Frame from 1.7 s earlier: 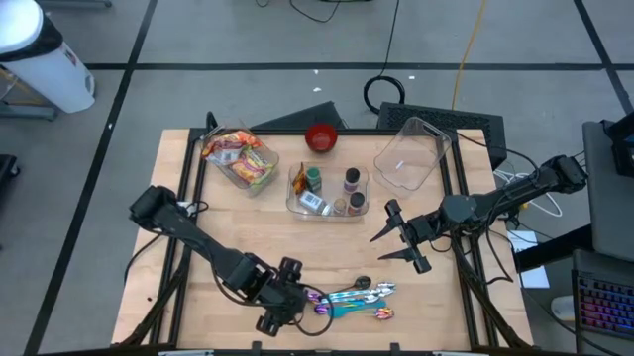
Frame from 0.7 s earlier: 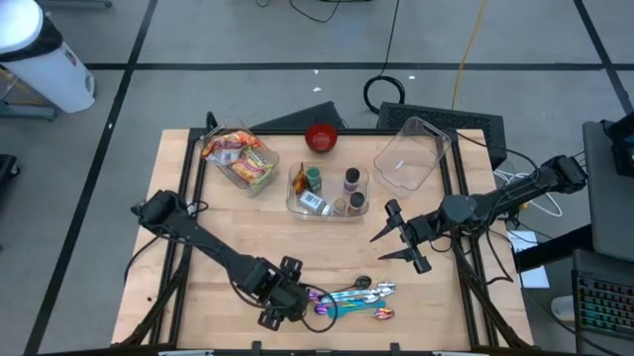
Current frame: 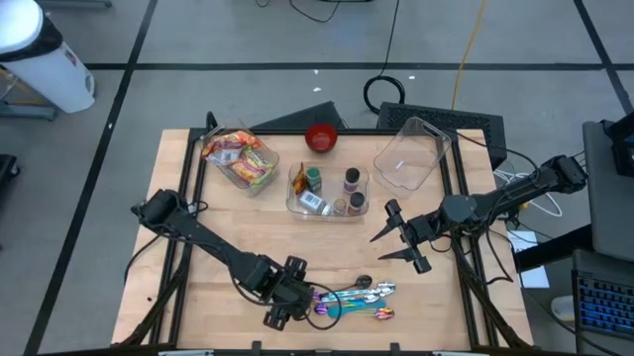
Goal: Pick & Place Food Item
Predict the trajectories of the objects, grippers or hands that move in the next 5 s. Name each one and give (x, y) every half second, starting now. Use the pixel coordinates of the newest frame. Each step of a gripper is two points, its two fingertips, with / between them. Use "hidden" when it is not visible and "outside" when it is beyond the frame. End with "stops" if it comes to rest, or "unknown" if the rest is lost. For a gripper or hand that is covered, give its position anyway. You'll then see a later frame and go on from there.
robot's left gripper: (302, 286)/(294, 308) (302, 282)/(295, 304) (301, 283)/(294, 303) (312, 256)/(310, 278) (326, 202)/(327, 223) (323, 159)/(328, 176) (327, 156)/(333, 173) (328, 163)/(333, 178) (329, 169)/(334, 184) (330, 172)/(335, 189) (329, 172)/(333, 190)

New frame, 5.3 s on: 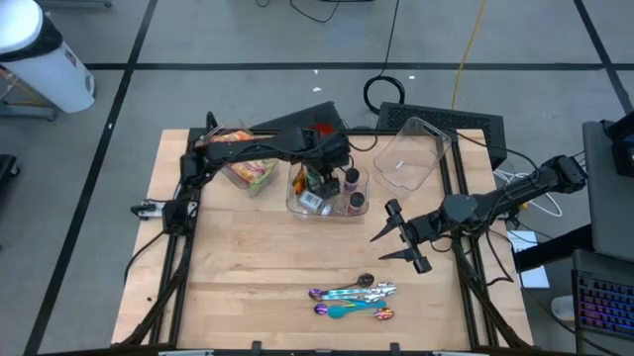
robot's left gripper: (329, 166)/(334, 184) (319, 154)/(324, 175) (269, 145)/(272, 169) (223, 150)/(226, 174) (222, 159)/(227, 182) (257, 195)/(255, 215) (241, 223)/(225, 245) (219, 200)/(208, 225) (239, 195)/(234, 218) (247, 206)/(242, 229) (252, 208)/(248, 229)

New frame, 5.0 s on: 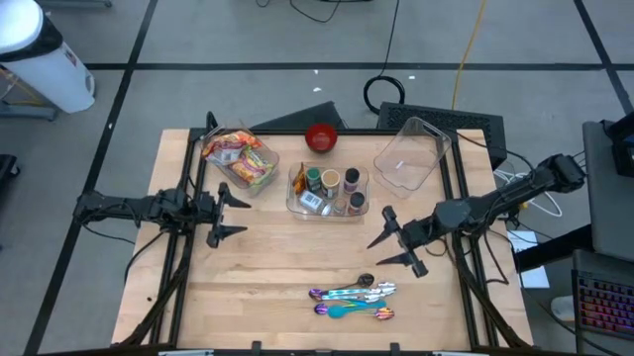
black spoon: (352, 285) (352, 285) (352, 285) (348, 282) (349, 273) (351, 273) (351, 269) (369, 227) (391, 176) (407, 156) (411, 159)
robot's right gripper: (376, 264)/(368, 249) (358, 277)/(353, 262) (360, 284)/(354, 272) (360, 283)/(355, 271) (357, 273)/(355, 267) (359, 269)/(359, 269) (357, 268)/(357, 268) (363, 239)/(363, 239) (390, 176)/(390, 176) (414, 152)/(414, 152) (416, 159)/(416, 159)

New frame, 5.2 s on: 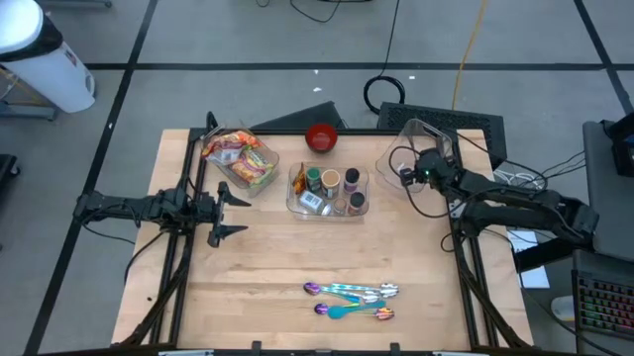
silver spoon: (365, 289) (365, 289) (365, 289) (365, 289) (365, 289) (365, 289) (365, 289) (365, 289) (365, 291) (361, 289) (356, 258)
robot's right gripper: (416, 160)/(417, 159) (411, 156)/(416, 155) (378, 166)/(381, 161) (386, 256)/(380, 242) (393, 286)/(392, 275) (401, 293)/(402, 284) (396, 289)/(397, 281) (393, 293)/(394, 286) (393, 289)/(393, 288) (386, 282)/(386, 282) (378, 256)/(378, 256)

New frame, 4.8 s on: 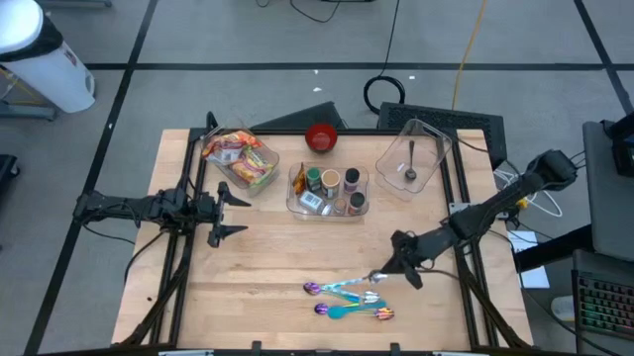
silver spoon: (355, 282) (359, 222) (382, 162) (396, 136) (399, 123) (366, 152) (359, 176) (389, 174) (418, 172) (413, 174) (408, 170)
robot's right gripper: (381, 273)/(381, 273) (377, 218)/(377, 218) (401, 167)/(401, 167) (425, 153)/(425, 153) (436, 136)/(436, 136) (396, 153)/(396, 153) (362, 160)/(362, 160) (415, 138)/(415, 138) (447, 148)/(447, 148) (443, 164)/(443, 164) (435, 158)/(435, 157)

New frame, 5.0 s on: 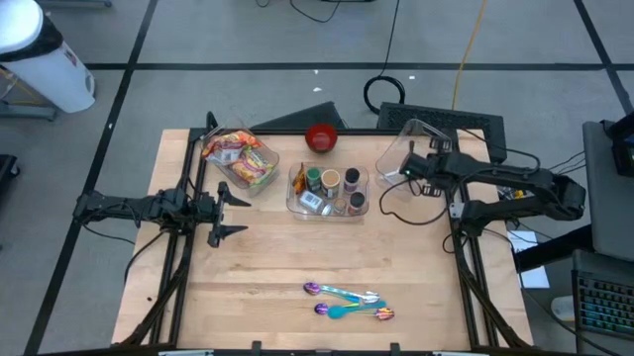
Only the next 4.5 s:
silver fork: (351, 294) (351, 294) (351, 294) (351, 294) (351, 294) (351, 294) (351, 294) (352, 290) (351, 286) (353, 281)
robot's right gripper: (435, 158)/(435, 157) (427, 156)/(429, 148) (385, 164)/(389, 152) (358, 219)/(358, 202) (354, 281)/(349, 263) (345, 301)/(341, 285) (345, 298)/(342, 283) (348, 289)/(346, 278) (348, 284)/(348, 283) (347, 282)/(347, 282)

